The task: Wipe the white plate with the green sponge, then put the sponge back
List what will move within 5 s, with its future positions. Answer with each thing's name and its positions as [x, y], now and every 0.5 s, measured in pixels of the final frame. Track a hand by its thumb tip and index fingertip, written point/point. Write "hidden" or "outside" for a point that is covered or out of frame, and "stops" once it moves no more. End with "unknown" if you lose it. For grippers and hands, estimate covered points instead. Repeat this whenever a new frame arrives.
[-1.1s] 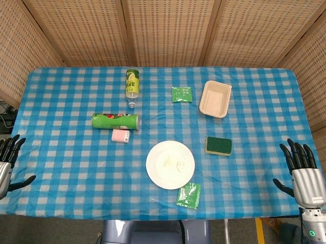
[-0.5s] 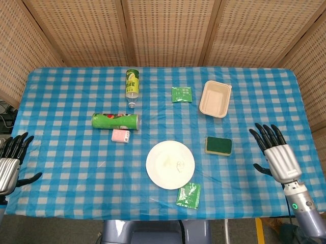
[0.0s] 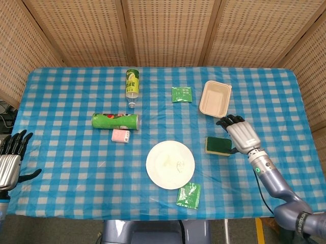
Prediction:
green and yellow sponge: [219, 146] [219, 146] [218, 146] [213, 146] [197, 152] [182, 161] [176, 164] [174, 165] [174, 166] [172, 167] [170, 169]
right robot hand: [229, 152]/[216, 124] [211, 153]/[205, 131] [210, 153]/[205, 134] [205, 153]/[201, 137] [190, 158]/[186, 143] [176, 170]/[170, 155] [171, 172]/[165, 159] [168, 173]/[162, 160] [168, 174]/[162, 161] [166, 175]/[161, 163] [164, 177]/[159, 165]

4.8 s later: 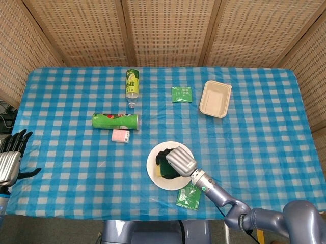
green and yellow sponge: [169, 168] [172, 171] [172, 172] [175, 169] [177, 170] [175, 169] [172, 170] [171, 172] [172, 173] [182, 158] [200, 141]
right robot hand: [162, 176]/[157, 164] [165, 179]/[161, 167] [166, 179]/[161, 168] [168, 176]/[163, 164] [170, 177]/[166, 166] [168, 176]/[164, 165] [164, 176]/[162, 163] [164, 178]/[162, 165] [164, 178]/[162, 166] [174, 165]/[173, 152] [199, 153]/[193, 129]

